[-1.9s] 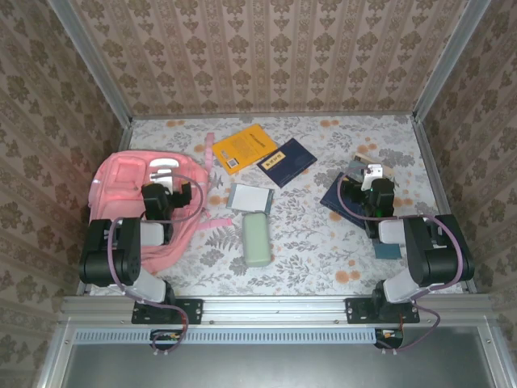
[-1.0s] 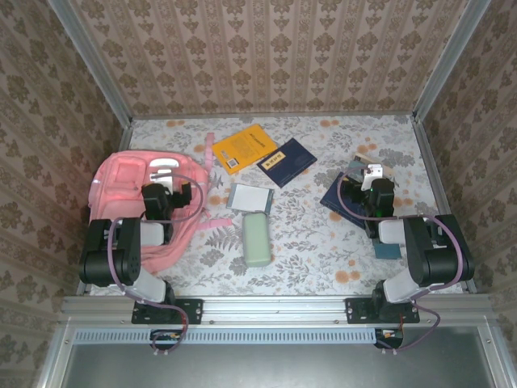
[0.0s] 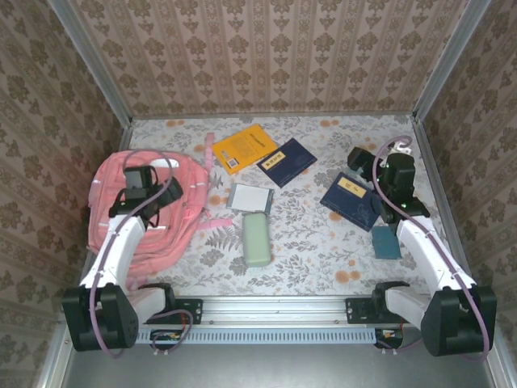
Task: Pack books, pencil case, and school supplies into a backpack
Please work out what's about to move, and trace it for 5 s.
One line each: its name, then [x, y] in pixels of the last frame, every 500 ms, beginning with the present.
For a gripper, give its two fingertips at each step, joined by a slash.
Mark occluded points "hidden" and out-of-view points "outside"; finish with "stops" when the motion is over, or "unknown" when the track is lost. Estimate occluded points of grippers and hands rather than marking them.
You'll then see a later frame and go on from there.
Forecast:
pink backpack: [145, 210] [160, 207] [196, 198] [200, 197] [202, 197] [201, 197] [197, 198] [194, 198] [191, 198] [186, 199] [190, 185]
yellow book: [244, 149] [246, 147] [256, 140] [258, 138] stops
navy book with yellow label: [287, 162] [287, 162] [291, 161] [294, 159] [296, 157] [297, 155] stops
white and grey notepad: [250, 198] [255, 198] [279, 195] [283, 195] [287, 194] [290, 193] [291, 193] [293, 193] stops
mint green pencil case: [256, 240] [257, 240] [262, 240] [269, 242] [279, 236] [289, 224] [293, 224] [297, 223] stops
robot's left gripper: [147, 197]/[172, 182] [188, 206]/[208, 193] [234, 186]/[253, 173] [219, 183]/[242, 170] [200, 197]/[227, 192] [218, 209]/[236, 210] [239, 221]/[250, 225] [229, 217]/[229, 218] [219, 221]/[219, 221] [211, 222]/[211, 222] [170, 220]/[170, 220]
robot's right gripper: [357, 149]/[383, 160] [318, 157]/[345, 161] [309, 164]/[338, 165] [272, 201]/[299, 194] [263, 239]/[291, 230] [290, 217]/[318, 210] [280, 201]/[309, 195] [264, 188]/[282, 185] [244, 174]/[258, 173] [237, 170]/[238, 170] [236, 168]/[236, 168]

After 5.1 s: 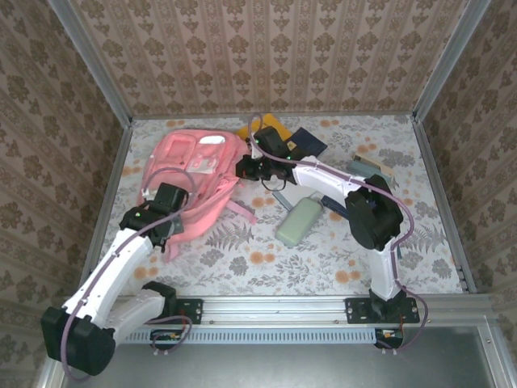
robot's left gripper: [163, 219]/[163, 219] [167, 216]/[179, 212] [205, 215]/[218, 215] [210, 221]/[223, 224] [204, 214]/[215, 215] [207, 219]/[215, 221] [208, 213]/[208, 213] [206, 212]/[208, 212] [202, 215]/[211, 215] stops
robot's right gripper: [235, 170]/[235, 170] [225, 187]/[238, 187] [245, 202]/[256, 200] [246, 203]/[256, 200] [245, 204]/[256, 201] [244, 205]/[254, 201] [240, 207]/[249, 203] [232, 207]/[237, 204] [232, 213]/[238, 211] [232, 215]/[238, 214] [231, 217]/[236, 216]

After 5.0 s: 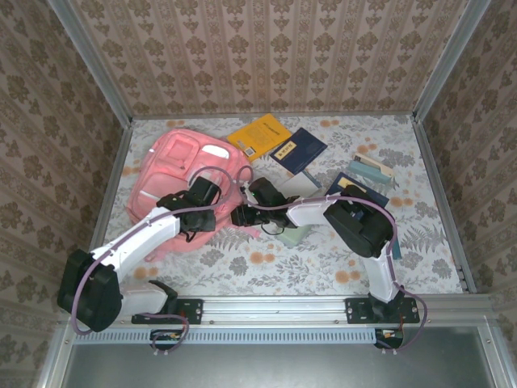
pink backpack: [187, 188] [187, 188] [186, 188] [187, 187] [189, 186] [193, 183] [197, 186] [199, 187] [202, 187] [206, 190] [215, 192]
robot's left gripper: [199, 217]/[209, 217] [199, 217]/[209, 217] [199, 218]/[209, 218] [180, 241]/[193, 233] [187, 247]/[190, 242] [188, 241]/[191, 237] [175, 235]/[184, 221] [150, 235]/[161, 220] [162, 225]/[162, 225] [175, 226]/[175, 226] [171, 225]/[175, 215]
robot's right gripper: [230, 217]/[236, 216] [230, 214]/[235, 213] [233, 213]/[234, 213] [235, 212]/[235, 212] [229, 221]/[229, 221] [207, 229]/[207, 229] [209, 234]/[209, 234] [215, 232]/[215, 232] [218, 230]/[218, 230] [220, 236]/[220, 236] [215, 237]/[222, 231]

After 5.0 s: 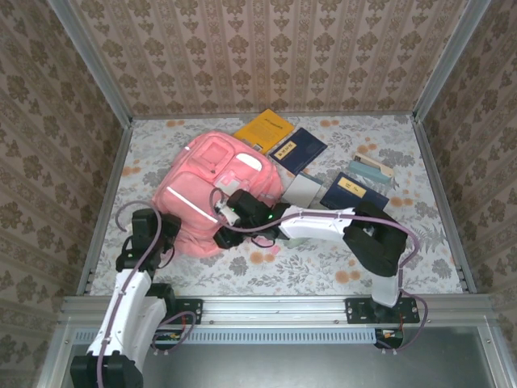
robot's left gripper: [171, 225]/[175, 216] [195, 226]/[204, 221] [221, 240]/[230, 240] [223, 238]/[230, 237] [225, 240]/[231, 240] [224, 238]/[231, 240] [224, 240]/[230, 242] [227, 239]/[228, 240] [222, 238]/[222, 238] [230, 236]/[230, 236] [233, 236]/[233, 236]
robot's right gripper: [215, 238]/[222, 231] [235, 211]/[245, 208] [242, 207]/[251, 205] [241, 206]/[251, 205] [241, 206]/[251, 205] [241, 206]/[251, 205] [241, 206]/[251, 205] [241, 206]/[251, 205] [233, 217]/[243, 216] [239, 225]/[247, 226] [237, 221]/[243, 223]

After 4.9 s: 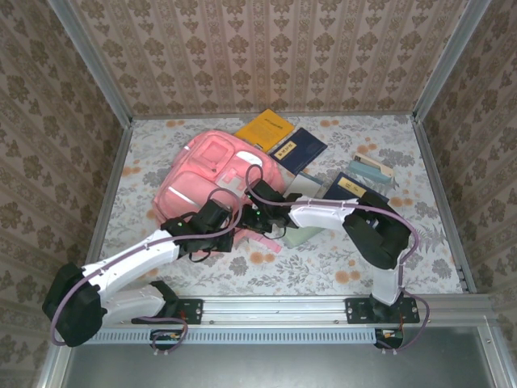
pink backpack: [216, 190] [218, 187] [226, 181] [230, 181] stops
navy book with yellow label: [298, 151] [298, 151] [301, 150] [303, 147] [306, 144] stops
robot's left gripper: [232, 236]/[233, 236] [225, 233]/[225, 233] [211, 232]/[211, 232] [207, 232]/[207, 232] [203, 226]/[207, 225] [227, 220]/[239, 220] [243, 215]/[255, 219] [246, 219]/[255, 224] [247, 218]/[247, 218] [235, 215]/[235, 215] [231, 218]/[231, 218]
robot's right gripper: [235, 222]/[244, 224] [244, 216]/[244, 216] [260, 202]/[260, 202] [264, 200]/[264, 200] [272, 194]/[274, 194] [266, 194]/[274, 195] [288, 198]/[297, 200] [291, 200]/[300, 203] [291, 200]/[299, 203] [267, 205]/[275, 208] [249, 214]/[257, 217]

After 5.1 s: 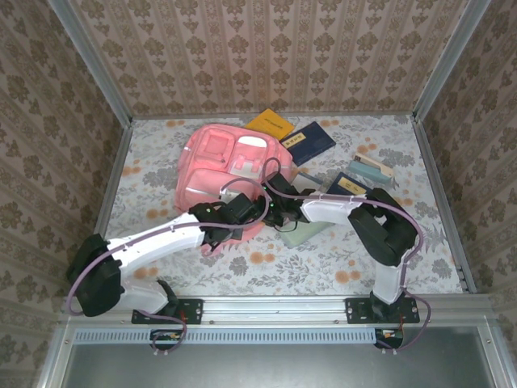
pink backpack: [232, 183] [235, 181] [237, 181] [238, 183] [239, 184] [239, 185] [240, 186] [241, 185] stops
white and grey notepad: [302, 193] [302, 193] [305, 192] [307, 190] [308, 190] [308, 190] [308, 190] [310, 189] stops
robot's left gripper: [231, 218]/[231, 219] [203, 218]/[204, 218] [195, 212]/[195, 212] [198, 211]/[198, 211] [199, 211]/[199, 211] [194, 212]/[194, 212] [163, 202]/[163, 202] [178, 200]/[185, 194] [197, 211]/[204, 203] [197, 220]/[202, 213] [195, 224]/[196, 216]
robot's right gripper: [247, 214]/[255, 217] [259, 204]/[259, 204] [270, 194]/[276, 196] [239, 207]/[246, 204] [213, 224]/[220, 217] [215, 223]/[215, 223] [221, 221]/[221, 221] [226, 218]/[226, 218] [230, 215]/[230, 215] stops

